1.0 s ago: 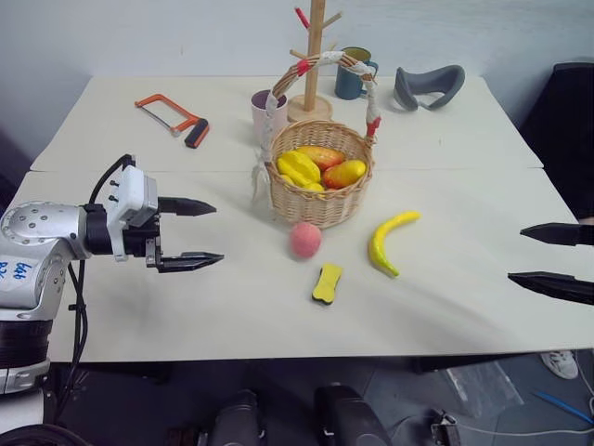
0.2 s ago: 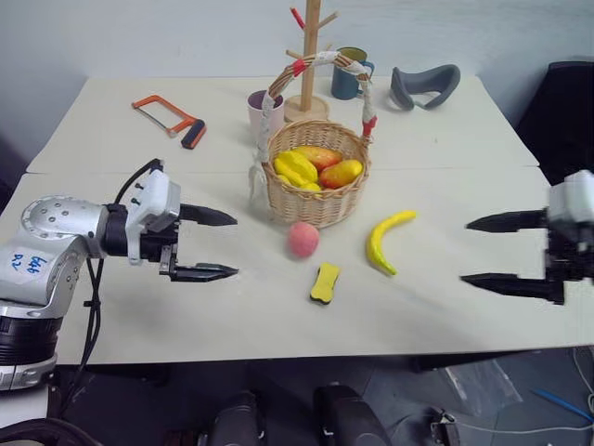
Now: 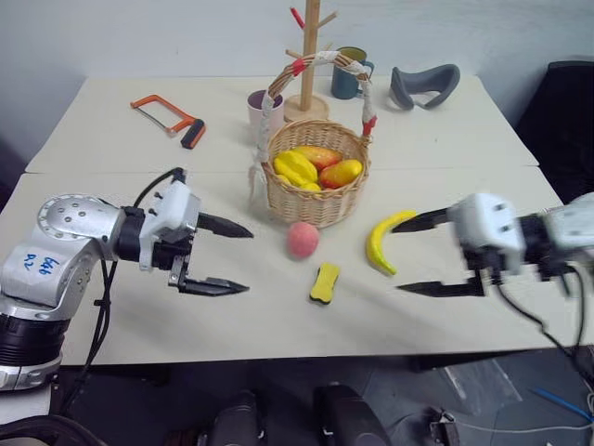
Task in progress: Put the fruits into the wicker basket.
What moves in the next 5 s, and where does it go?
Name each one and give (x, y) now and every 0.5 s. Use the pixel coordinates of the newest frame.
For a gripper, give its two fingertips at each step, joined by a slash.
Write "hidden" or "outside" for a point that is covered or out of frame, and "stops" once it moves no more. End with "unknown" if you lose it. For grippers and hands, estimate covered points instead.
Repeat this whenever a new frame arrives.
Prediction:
yellow bone-shaped eraser: (326, 283) (326, 283) (338, 283) (402, 282) (465, 281) (491, 282) (495, 284) (495, 284) hidden (488, 282) (495, 284)
pink peach: (304, 240) (304, 240) (304, 240) (304, 240) (304, 240) (307, 240) (314, 240) (315, 213) (317, 146) (323, 170) (332, 178)
left gripper: (254, 236)/(250, 289) (252, 253)/(246, 306) (256, 245)/(254, 298) (274, 227)/(274, 280) (293, 210)/(295, 261) (294, 205)/(305, 245) (304, 231)/(328, 250) (308, 207)/(330, 224) (313, 145)/(333, 160) (317, 143)/(337, 173) (287, 210)/(281, 259)
right gripper: (390, 230)/(395, 287) (314, 266)/(334, 306) (321, 275)/(337, 302) (392, 263)/(387, 288) (463, 252)/(437, 274) (469, 242)/(438, 270) (411, 242)/(388, 287) (414, 232)/(388, 275) (419, 218)/(389, 258) (432, 229)/(396, 261) (406, 244)/(371, 260)

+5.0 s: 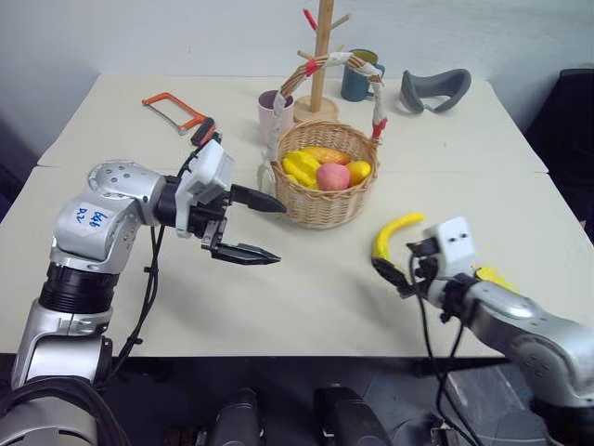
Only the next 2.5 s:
yellow bone-shaped eraser: (495, 284) (491, 282) (484, 281) hidden (479, 274) hidden
pink peach: (332, 178) (329, 178) hidden (320, 174) (315, 174) (315, 174)
yellow banana: (387, 242) (381, 237) (322, 160) (300, 157) (297, 163) (297, 163)
left gripper: (287, 210)/(281, 259) (289, 203)/(287, 253) (269, 182)/(277, 228) (265, 178)/(277, 224) (263, 166)/(277, 214) (267, 162)/(283, 208)
right gripper: (406, 244)/(371, 260) (386, 249)/(365, 256) (334, 182)/(316, 198) (314, 140)/(292, 157) (396, 119)/(363, 133) (362, 111)/(338, 117)

